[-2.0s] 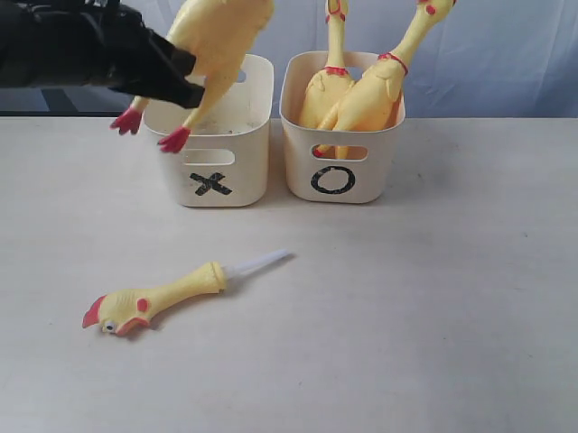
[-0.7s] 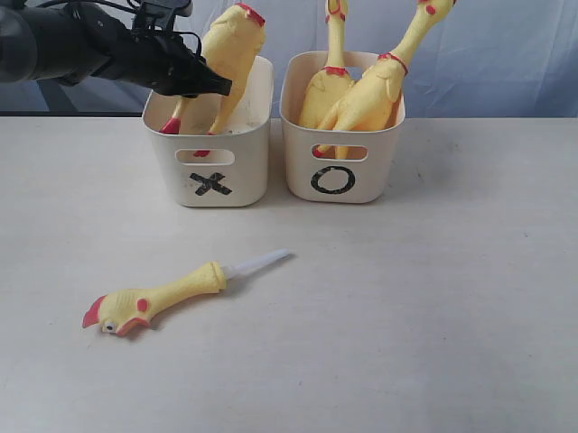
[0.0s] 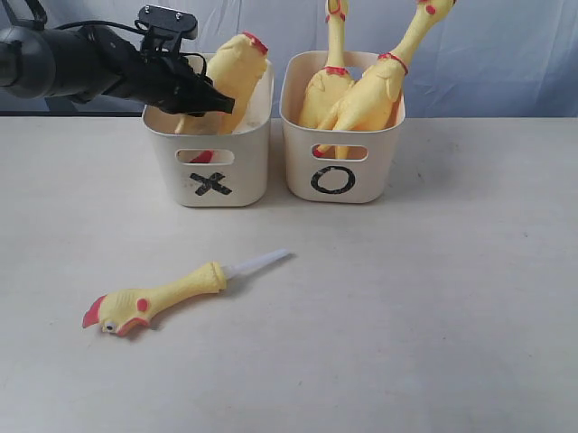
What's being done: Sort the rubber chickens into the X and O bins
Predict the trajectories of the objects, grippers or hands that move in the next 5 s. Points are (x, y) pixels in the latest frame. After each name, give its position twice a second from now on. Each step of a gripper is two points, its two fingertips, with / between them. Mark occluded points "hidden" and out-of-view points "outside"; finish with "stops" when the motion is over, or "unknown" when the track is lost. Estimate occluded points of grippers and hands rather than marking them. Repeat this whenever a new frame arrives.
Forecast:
headless rubber chicken body: (228, 93) (230, 129) stops
rubber chicken head with white tube: (165, 294) (165, 294) (165, 294) (165, 294) (165, 294) (165, 294) (165, 294) (165, 294) (167, 298) (167, 300) (179, 237)
robot's left gripper: (202, 97)/(222, 103) (198, 90)/(222, 97) (193, 39)/(218, 49) (180, 52)/(188, 59) (147, 114)/(155, 121) (123, 237)/(128, 246) (153, 252)/(171, 299) (162, 275)/(175, 320) (171, 292)/(178, 320) (174, 296)/(178, 314) (186, 236)/(194, 252)

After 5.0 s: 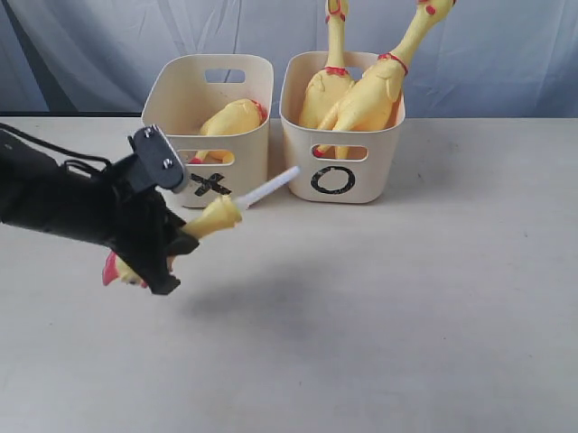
rubber chicken head with white tube: (179, 237) (175, 88) (194, 42) (204, 65) (195, 118) (193, 129) stops
robot's left gripper: (186, 236)/(194, 252) (182, 80)/(197, 92) (197, 12)/(212, 22) (212, 44)/(226, 52) (204, 75)/(226, 85) (196, 47)/(232, 58) (208, 25)/(208, 26) (170, 28)/(171, 28) outside outside outside

